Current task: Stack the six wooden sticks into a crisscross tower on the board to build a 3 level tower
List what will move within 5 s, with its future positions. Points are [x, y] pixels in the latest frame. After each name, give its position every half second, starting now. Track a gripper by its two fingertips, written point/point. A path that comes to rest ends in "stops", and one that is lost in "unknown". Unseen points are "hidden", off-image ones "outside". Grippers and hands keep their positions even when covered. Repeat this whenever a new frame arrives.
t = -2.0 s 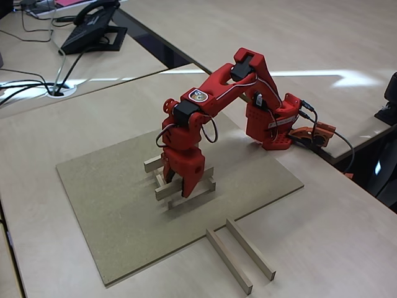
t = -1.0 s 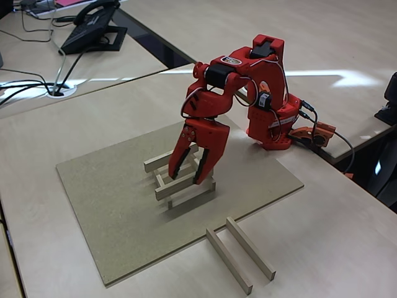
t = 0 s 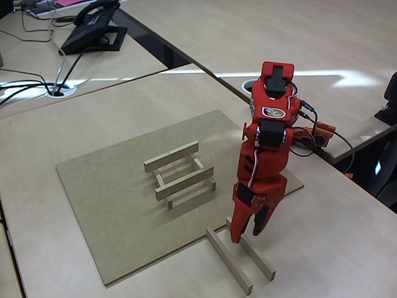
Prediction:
wooden stick: [251, 249] [251, 249] [251, 249] [256, 247] [239, 220] [209, 187] [174, 163] [169, 162] [166, 166] [162, 168] [161, 169]
gripper: [256, 234]/[241, 240] [256, 239]/[242, 245] [257, 245]/[245, 250] [257, 246]/[257, 246] [254, 231]/[254, 231] [207, 186]/[206, 186] [172, 159]/[171, 159] [173, 165]/[172, 166] [169, 168]/[168, 168] [168, 170]/[164, 171] [172, 173]/[151, 178]

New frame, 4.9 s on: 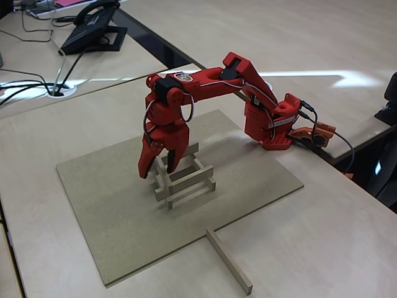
wooden stick: [229, 261] [229, 261] [229, 261] [229, 261] [229, 261] [233, 262] [235, 252] [221, 211] [208, 178] [200, 163] [196, 155]
gripper: [172, 173]/[152, 177] [172, 159]/[148, 161] [209, 200]/[190, 206] [234, 228]/[215, 236] [235, 247]/[216, 255] [234, 255]/[228, 257] [234, 255]/[233, 255] [224, 209]/[223, 209] [206, 161]/[205, 161] [200, 146]/[200, 146] [196, 153]/[196, 154]

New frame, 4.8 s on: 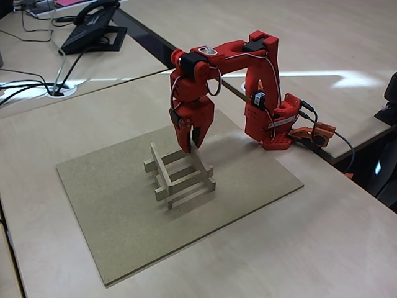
wooden stick: [195, 153] [196, 159] stops
gripper: [196, 150]/[196, 150] [197, 156]/[197, 156] [199, 160]/[197, 160] [200, 161]/[191, 163] [200, 161]/[197, 162] [201, 160]/[197, 161] [201, 161]/[194, 163] [203, 160]/[183, 165] [207, 145]/[184, 148] [221, 146]/[219, 145] [195, 122]/[195, 122]

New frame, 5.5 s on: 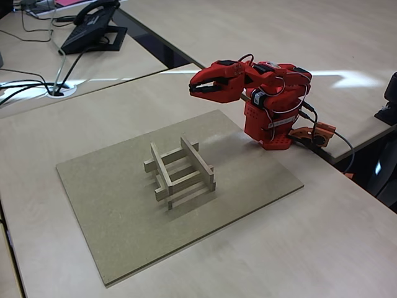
gripper: [190, 94]/[190, 94] [196, 67]/[196, 67] [225, 17]/[225, 17] outside outside stops

